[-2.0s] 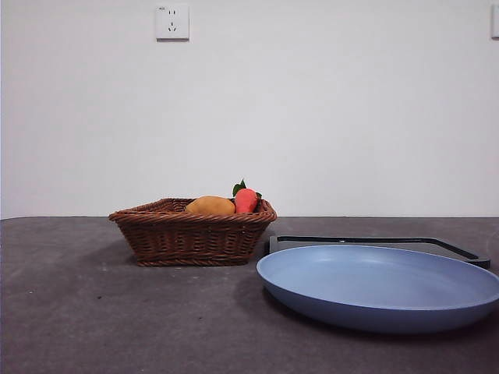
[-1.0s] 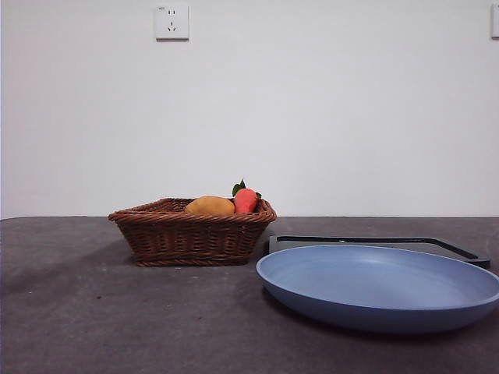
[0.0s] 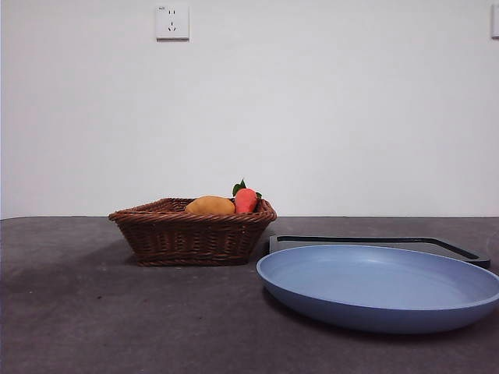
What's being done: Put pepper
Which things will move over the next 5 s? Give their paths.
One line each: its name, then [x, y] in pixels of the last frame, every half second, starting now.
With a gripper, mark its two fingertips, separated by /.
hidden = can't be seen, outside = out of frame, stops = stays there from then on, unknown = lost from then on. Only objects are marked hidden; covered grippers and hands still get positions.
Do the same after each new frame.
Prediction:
blue plate: [379, 288] [379, 288] [379, 288] [379, 288] [379, 270] [395, 152] [428, 76] [429, 72] [425, 69] stops
left gripper: outside outside outside outside outside [94, 72]/[133, 37] [174, 161]/[215, 148] [180, 224]/[219, 219] [175, 235]/[218, 230] [173, 239]/[212, 235] [175, 226]/[201, 225]
right gripper: outside [446, 136]/[490, 162] [444, 225]/[487, 243] [442, 271]/[479, 276] [453, 262]/[463, 266] [475, 139]/[484, 145] outside outside outside outside outside

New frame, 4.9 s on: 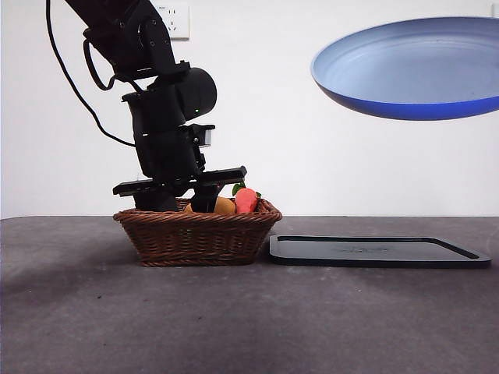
blue plate: [425, 69] [423, 78] [382, 172] [375, 176] [378, 179] [379, 179] [371, 202] [364, 235] stops
green pepper: hidden [193, 170] [300, 73] [354, 164] [360, 167] [365, 169] [362, 196] [357, 230] stops
left gripper: [172, 245]/[199, 244] [184, 177]/[210, 178] [294, 88]/[322, 78] [335, 173]/[370, 172] [337, 135]/[372, 124] [338, 113]/[373, 97] outside outside outside outside outside
right gripper: outside outside [457, 172]/[464, 179] [450, 176]/[458, 182] [458, 177]/[465, 185] [458, 174]/[464, 185] [441, 198]/[446, 209] [426, 233]/[437, 243] [434, 179]/[457, 191] [451, 97]/[478, 111] outside

